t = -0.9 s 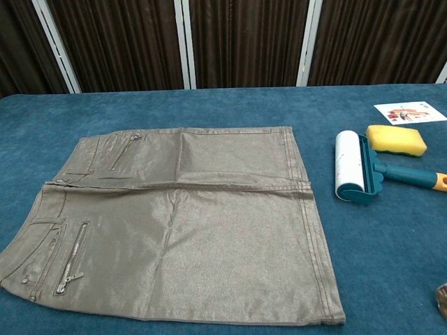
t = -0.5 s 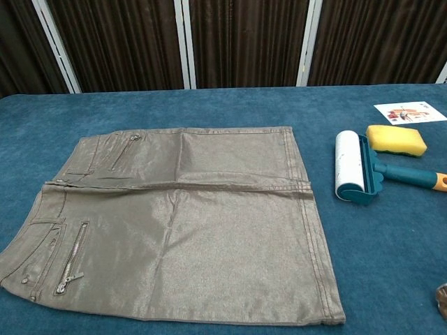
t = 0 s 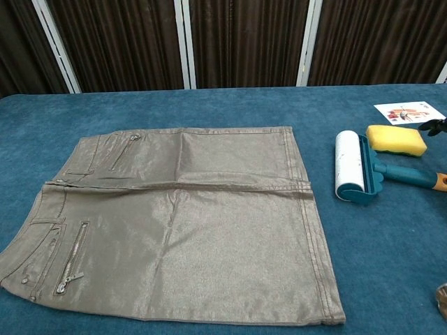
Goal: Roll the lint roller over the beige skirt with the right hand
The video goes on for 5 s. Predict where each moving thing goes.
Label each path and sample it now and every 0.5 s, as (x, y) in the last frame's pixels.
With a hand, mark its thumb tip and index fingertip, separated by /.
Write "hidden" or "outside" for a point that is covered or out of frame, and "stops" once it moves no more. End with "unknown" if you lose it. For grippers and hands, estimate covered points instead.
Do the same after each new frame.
teal lint roller: (376, 170) (376, 170) (376, 170) (374, 159) (344, 142) (256, 201) (220, 232) (280, 202) (277, 206) (205, 260) (240, 226)
right robot hand: (446, 174)/(418, 128) (418, 188)/(387, 143) (412, 184)/(388, 158) (410, 168)/(392, 150) (382, 149)/(362, 132) (300, 182)/(274, 168) (264, 203)/(237, 191) (317, 174)/(291, 165) (317, 178)/(289, 168) (248, 223)/(217, 211) (278, 195)/(250, 184)

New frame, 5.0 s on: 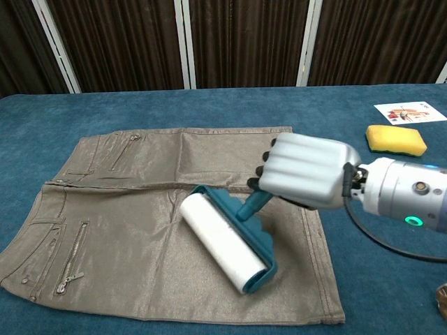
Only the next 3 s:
teal lint roller: (240, 226) (295, 196) (239, 230) (221, 245) (301, 197) (358, 167) (372, 166)
right robot hand: (278, 195)/(250, 184) (334, 170)/(307, 160) (278, 198)/(249, 187) (261, 211)/(231, 199) (341, 172)/(314, 160) (404, 155)/(365, 133) (427, 165)/(369, 128)

